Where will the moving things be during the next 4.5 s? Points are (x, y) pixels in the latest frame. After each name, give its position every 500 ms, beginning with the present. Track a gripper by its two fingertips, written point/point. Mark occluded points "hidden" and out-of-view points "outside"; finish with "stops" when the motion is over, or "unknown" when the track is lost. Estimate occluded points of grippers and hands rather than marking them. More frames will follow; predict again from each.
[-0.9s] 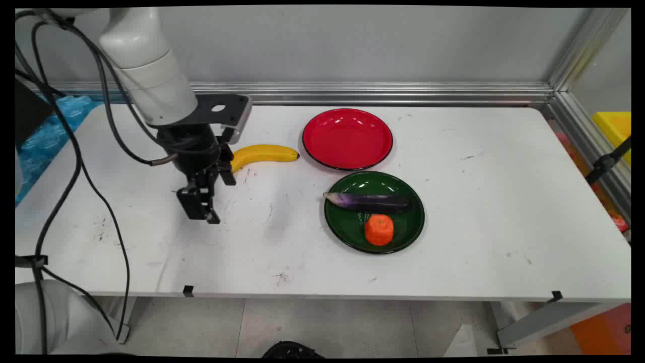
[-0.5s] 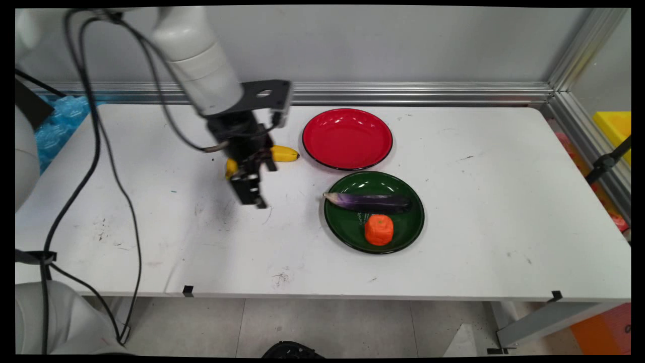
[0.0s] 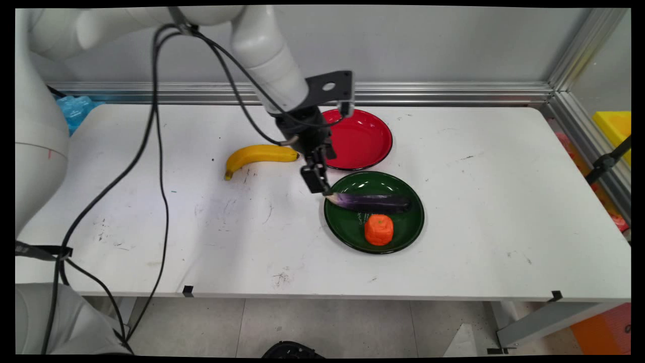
purple eggplant: (368, 203) (368, 203) (368, 203) (369, 202) (374, 196) (376, 167) (370, 134) (351, 122) (345, 123) (348, 127)
robot gripper: (328, 194)/(333, 157) (343, 204)/(347, 167) (350, 213)/(354, 178) (357, 215)/(360, 187) (363, 202)/(364, 189) (365, 173)/(366, 160) (359, 140)/(360, 128) (339, 128)/(341, 117) (335, 128)/(337, 118) (338, 132)/(340, 122)

